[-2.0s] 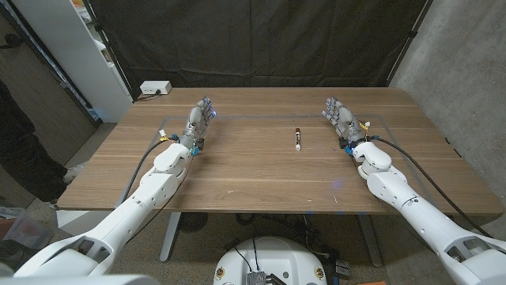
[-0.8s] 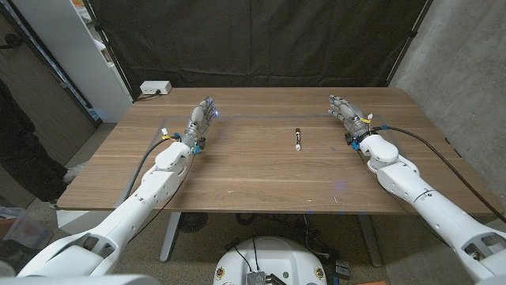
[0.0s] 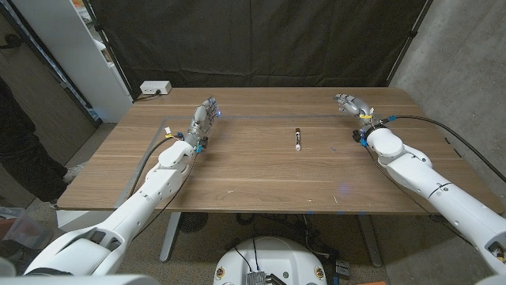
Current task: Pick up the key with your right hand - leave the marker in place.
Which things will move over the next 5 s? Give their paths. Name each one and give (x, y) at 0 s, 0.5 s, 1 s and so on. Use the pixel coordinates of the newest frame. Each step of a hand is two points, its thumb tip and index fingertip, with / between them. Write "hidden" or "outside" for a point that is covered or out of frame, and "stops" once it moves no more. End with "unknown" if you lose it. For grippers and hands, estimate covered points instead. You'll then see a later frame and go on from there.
left five-fingered robot hand: (213, 104)/(212, 97) (213, 103)/(212, 97) (213, 103)/(212, 96) (213, 102)/(212, 96) (215, 102)/(214, 96) (217, 102)/(217, 96) (221, 101)/(221, 95) (222, 101)/(223, 95) (223, 100)/(225, 94) (225, 100)/(227, 93) (227, 100)/(230, 93)
right five-fingered robot hand: (339, 109)/(334, 97) (342, 105)/(335, 95) (340, 97)/(335, 93) (340, 93)/(337, 91) (343, 93)/(341, 90) (346, 93)/(348, 85) (351, 92)/(352, 83) (355, 93)/(355, 83) (359, 94)/(357, 84) (362, 96)/(359, 85) (366, 99)/(362, 87)

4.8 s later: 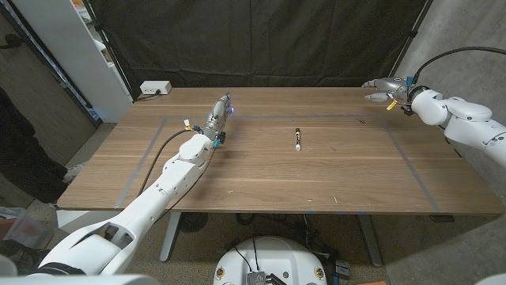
left five-fingered robot hand: (226, 100)/(229, 93) (229, 99)/(232, 93) (232, 99)/(235, 93) (234, 99)/(237, 92) (235, 99)/(238, 92) stops
right five-fingered robot hand: (365, 97)/(361, 86) (368, 101)/(364, 89) (371, 105)/(366, 92) (371, 108)/(366, 95) (369, 110)/(365, 98) (368, 113)/(363, 101) (367, 115)/(362, 105) (366, 118)/(361, 109) (364, 120)/(360, 112) (362, 120)/(358, 114) (362, 120)/(357, 116)

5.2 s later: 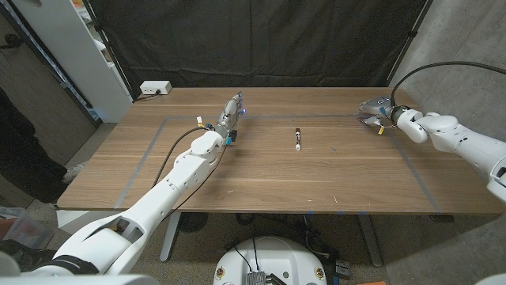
small dark key: (362, 122) (362, 122) (362, 122) (362, 122) (363, 122) hidden (361, 118) (361, 115) (363, 111) (364, 107) (366, 103)
left five-fingered robot hand: (238, 99)/(241, 93) (238, 99)/(241, 92) (238, 99)/(242, 92) (238, 99)/(242, 93) (237, 99)/(241, 93) (237, 99)/(241, 93) (236, 99)/(240, 92) (235, 98)/(238, 91) (233, 98)/(236, 91) (231, 98)/(234, 90) (229, 98)/(231, 91)
right five-fingered robot hand: (362, 120)/(357, 116) (363, 122)/(357, 118) (364, 123)/(359, 119) (364, 123)/(360, 119) (364, 122)/(361, 119) (363, 120)/(360, 117) (362, 118)/(359, 114) (363, 114)/(360, 111) (364, 110)/(361, 107) (366, 106)/(363, 103) (367, 102)/(365, 99)

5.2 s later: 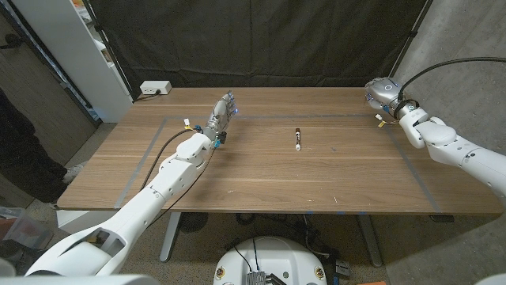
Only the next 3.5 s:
small dark key: (366, 101) (367, 97) (367, 92) (368, 88) (366, 84) (366, 81) (368, 80) (370, 81)
left five-fingered robot hand: (229, 98)/(230, 91) (225, 98)/(226, 91) (222, 97)/(223, 90) (218, 97)/(219, 89) (216, 96)/(217, 89) stops
right five-fingered robot hand: (368, 101)/(365, 97) (368, 96)/(366, 93) (369, 92)/(366, 88) (369, 87)/(367, 84) (368, 83)/(366, 80) (368, 80)/(367, 77) (370, 79)/(368, 76) (372, 80)/(371, 76)

